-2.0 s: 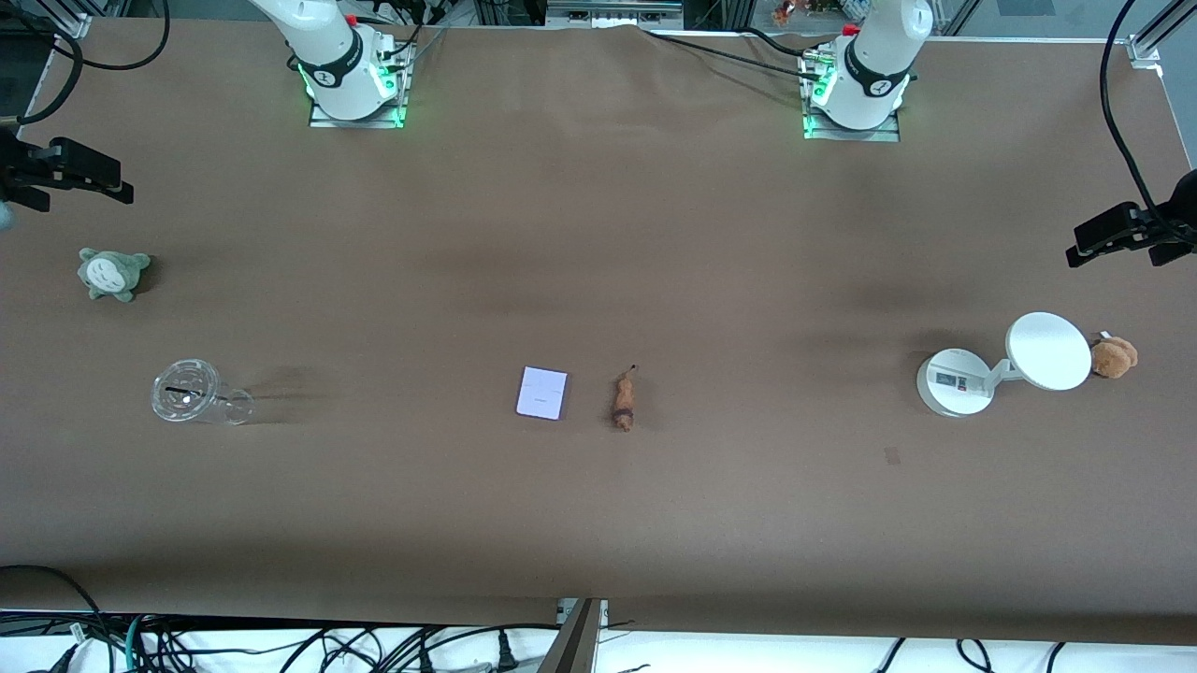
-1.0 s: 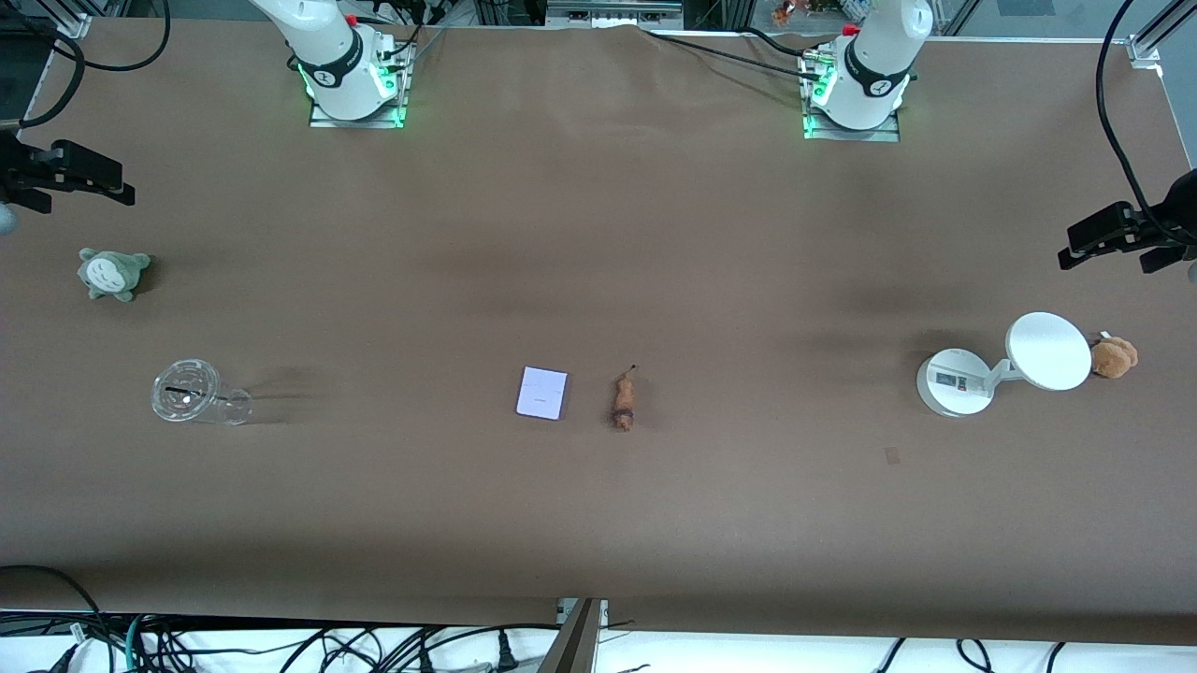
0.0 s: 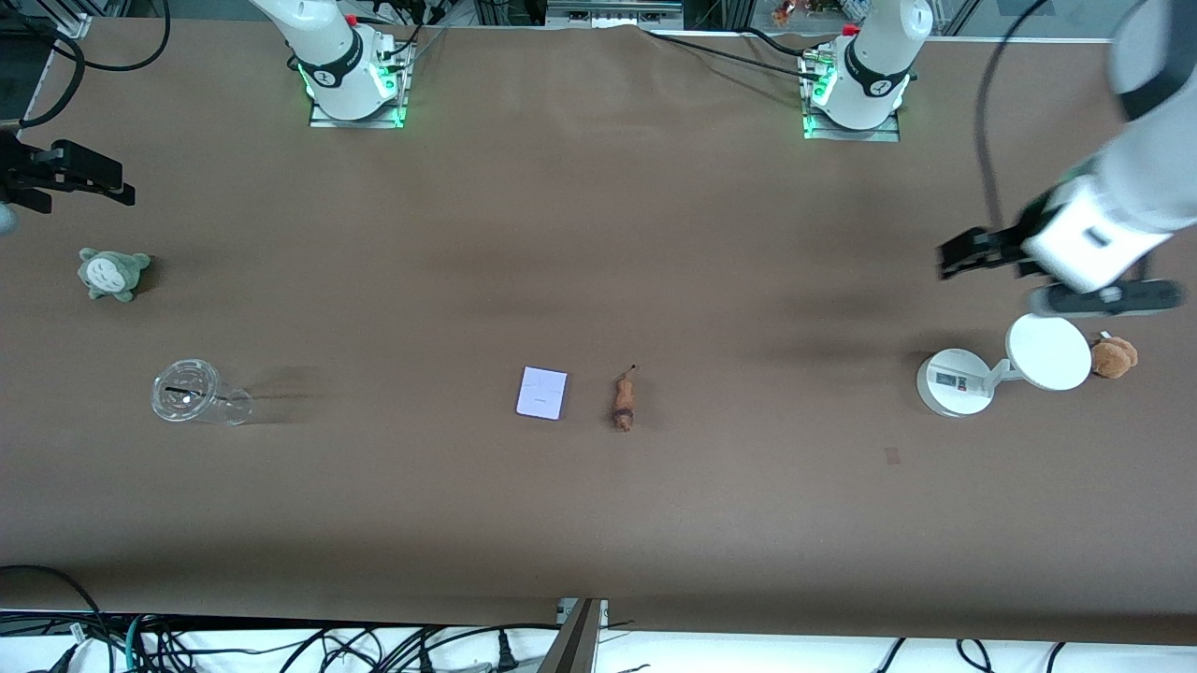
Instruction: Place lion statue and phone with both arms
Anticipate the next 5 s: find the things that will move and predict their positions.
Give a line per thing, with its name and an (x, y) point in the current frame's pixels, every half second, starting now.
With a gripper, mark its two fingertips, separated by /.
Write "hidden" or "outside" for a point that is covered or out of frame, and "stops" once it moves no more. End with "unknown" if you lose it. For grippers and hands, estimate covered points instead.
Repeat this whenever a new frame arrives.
brown lion statue: (625, 398) (625, 398) (625, 398) (625, 398) (625, 398) hidden hidden hidden hidden hidden (868, 404)
robot's left gripper: (944, 272)/(1016, 270) (793, 331)/(854, 319) (673, 358)/(727, 344) (618, 392)/(670, 380) (597, 391)/(646, 382) (596, 405)/(645, 396) (610, 407)/(637, 403) (627, 421)/(648, 418) (707, 439)/(728, 436) (778, 412)/(799, 409) (852, 410)/(874, 410)
robot's right gripper: (52, 204)/(129, 197) (51, 204)/(128, 197) (52, 205)/(129, 198) (53, 205)/(130, 198) (53, 205)/(130, 198) (53, 205)/(130, 198) (53, 205)/(130, 198) (53, 205)/(130, 198) (56, 205)/(133, 198) (67, 212)/(143, 204) (202, 272)/(273, 260)

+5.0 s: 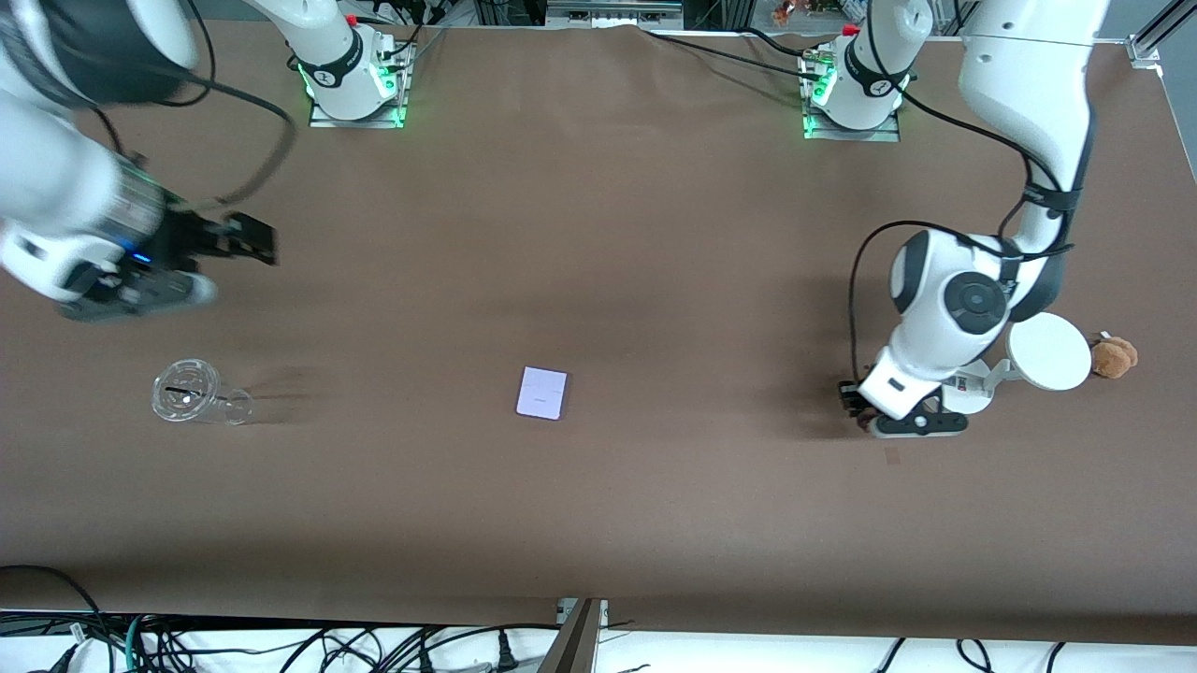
lavender folded phone: (541, 393) (541, 393) (541, 393) (541, 393) (541, 393) (541, 393) (530, 398) (445, 403) (358, 405) (328, 408) (316, 416)
robot's left gripper: (852, 411)/(873, 410) (864, 401)/(885, 401) (862, 400)/(882, 399) (849, 399)/(885, 398) (847, 392)/(899, 391) (901, 321)/(964, 320) (988, 258)/(1059, 255) (1014, 242)/(1087, 238) (1026, 240)/(1102, 235) (1036, 245)/(1114, 241) (1009, 268)/(1084, 266)
robot's right gripper: (201, 272)/(272, 260) (311, 328)/(374, 323) (409, 353)/(464, 356) (466, 371)/(517, 377) (510, 382)/(559, 384) (519, 390)/(567, 391) (517, 396)/(559, 397) (425, 398)/(472, 393) (316, 407)/(361, 397) (308, 411)/(351, 404) (294, 417)/(336, 411)

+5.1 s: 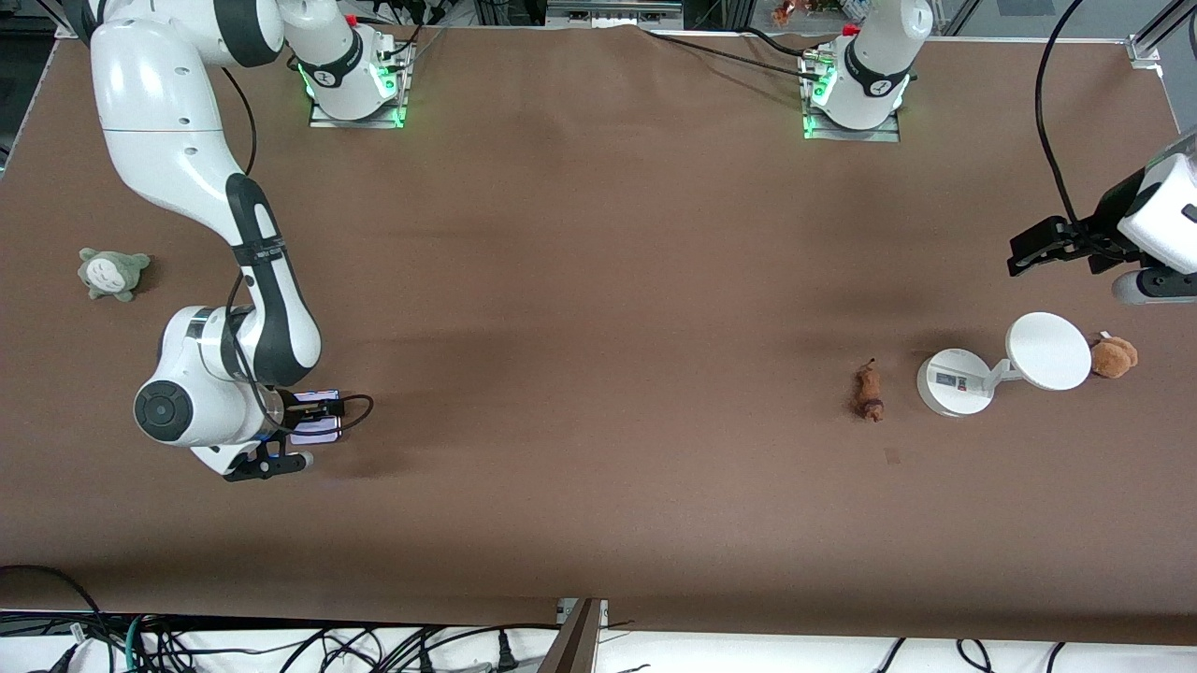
robot's right gripper: (294, 418)/(336, 412) (291, 421)/(333, 414) (285, 422)/(327, 414) (280, 423)/(328, 414) (253, 414)/(305, 402) (204, 330)/(265, 317) (146, 232)/(218, 220) (117, 186)/(191, 176) (89, 189)/(162, 181) (85, 178)/(160, 169) (87, 181)/(163, 171)

